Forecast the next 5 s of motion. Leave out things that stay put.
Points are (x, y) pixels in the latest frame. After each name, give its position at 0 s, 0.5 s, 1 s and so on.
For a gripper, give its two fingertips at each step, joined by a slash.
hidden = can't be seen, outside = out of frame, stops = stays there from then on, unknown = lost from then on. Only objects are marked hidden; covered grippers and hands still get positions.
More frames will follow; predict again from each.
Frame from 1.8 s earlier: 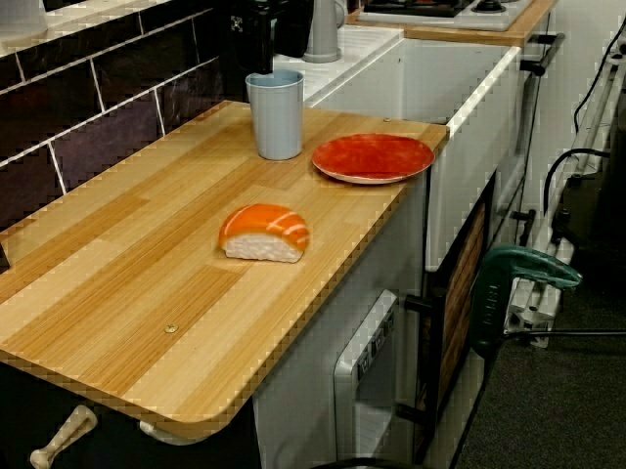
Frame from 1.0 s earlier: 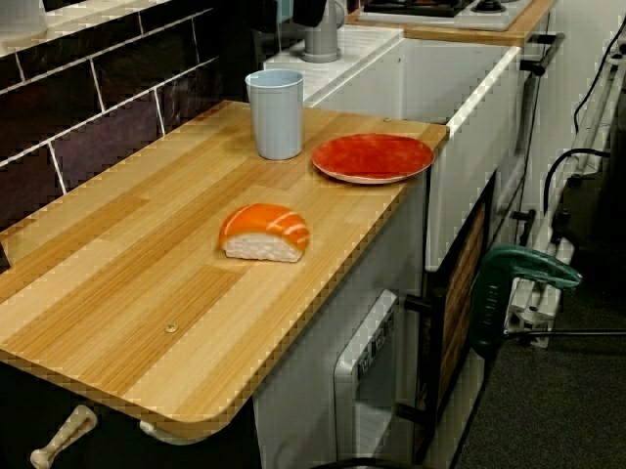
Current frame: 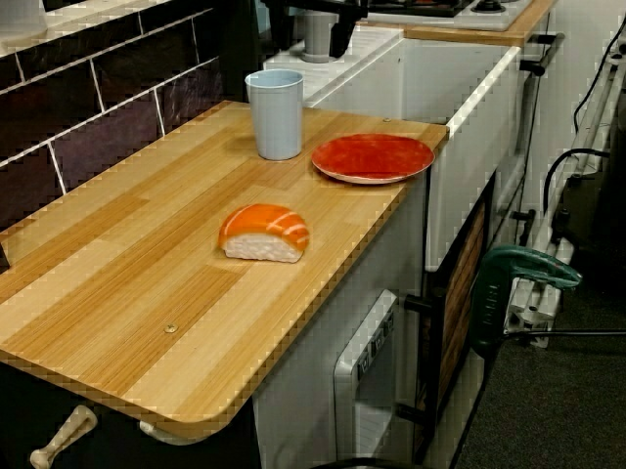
light blue plastic cup: (276, 114) (276, 114) (268, 119) (250, 132) (231, 144) (205, 159) (148, 183) (117, 201) (104, 216) (92, 228) (90, 233)
black robot gripper: (283, 50)/(336, 57) (286, 79)/(338, 85) (277, 102)/(328, 108) (247, 118)/(303, 125) (217, 134)/(278, 141) (182, 152)/(248, 159) (125, 179)/(195, 182) (110, 194)/(180, 194) (122, 201)/(189, 198) (135, 203)/(200, 197) (150, 187)/(216, 175)

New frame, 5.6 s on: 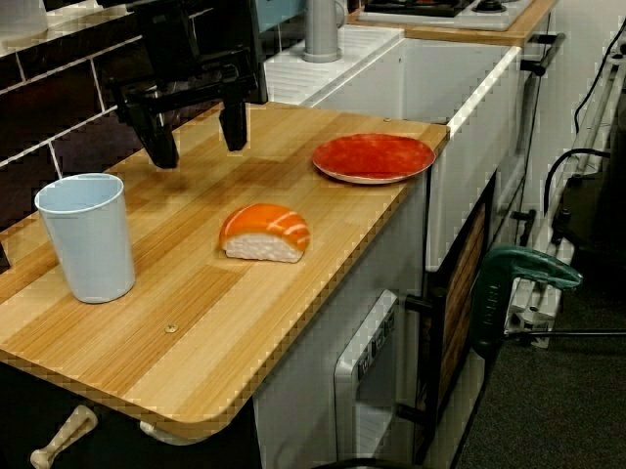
black robot gripper: (167, 167)/(236, 149) (208, 152)/(269, 133) (250, 136)/(302, 116) (269, 135)/(315, 115) (274, 145)/(314, 125) (280, 154)/(314, 134) (286, 172)/(318, 151) (290, 200)/(324, 174) (279, 208)/(313, 179) (270, 218)/(304, 187) (263, 229)/(297, 197)

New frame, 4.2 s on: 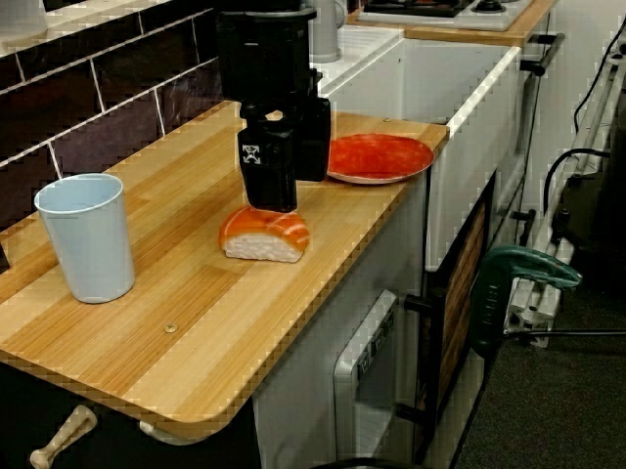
toy salmon sushi: (264, 233) (264, 232) (264, 232) (265, 230) (267, 228) (268, 219) (263, 186) (258, 154) (251, 117) (243, 77) (247, 47)
black robot gripper: (274, 211)/(309, 181) (267, 222)/(301, 191) (260, 233)/(294, 201) (259, 241)/(291, 209) (262, 248)/(292, 216) (263, 246)/(292, 215) (258, 213)/(287, 184) (253, 179)/(282, 152) (246, 142)/(276, 116) (237, 100)/(268, 77) (241, 68)/(271, 47)

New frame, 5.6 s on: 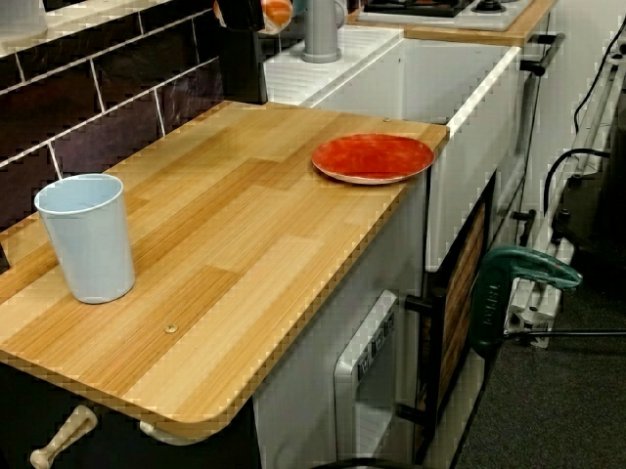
toy salmon sushi: (252, 11) hidden hidden hidden hidden hidden hidden hidden (381, 92) (378, 116) (374, 140)
black robot gripper: (246, 30)/(275, 12) outside outside outside outside outside outside outside (372, 111)/(404, 92) (368, 131)/(401, 112) (364, 150)/(397, 132)

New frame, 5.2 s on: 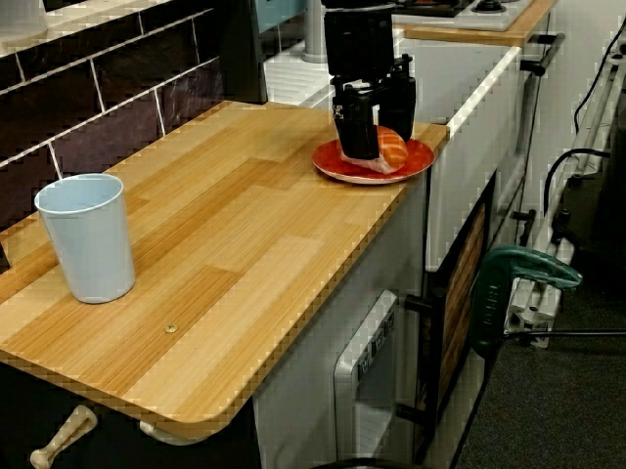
black robot gripper: (363, 158)/(395, 140) (365, 150)/(398, 129) (348, 133)/(384, 109) (297, 127)/(337, 101) (241, 137)/(286, 110) (205, 145)/(253, 117) (171, 151)/(225, 123) (142, 153)/(205, 127) (112, 156)/(184, 132) (84, 182)/(155, 153) (87, 205)/(155, 170)

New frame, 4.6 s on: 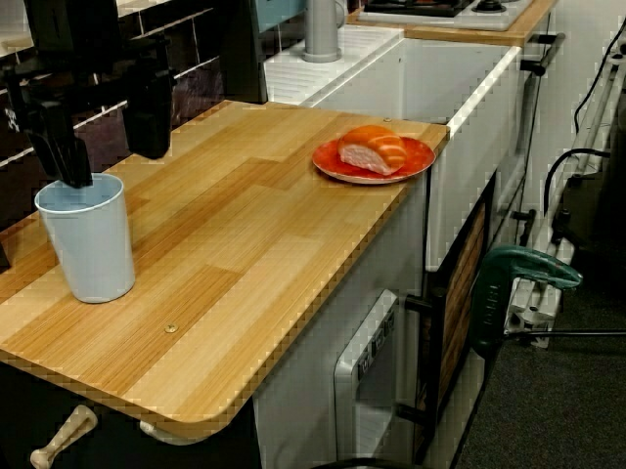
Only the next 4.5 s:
light blue plastic cup: (87, 237) (87, 237) (87, 237) (86, 237) (121, 204) (165, 163) (203, 136) (230, 133) (258, 129) (280, 126)
black robot gripper: (78, 187)/(150, 157) (89, 206)/(152, 173) (96, 209)/(141, 187) (103, 212)/(129, 201) (139, 181)/(160, 173) (181, 142)/(201, 135) (217, 117)/(236, 110) (244, 113)/(262, 106) (270, 109)/(289, 102) (291, 106)/(310, 99)

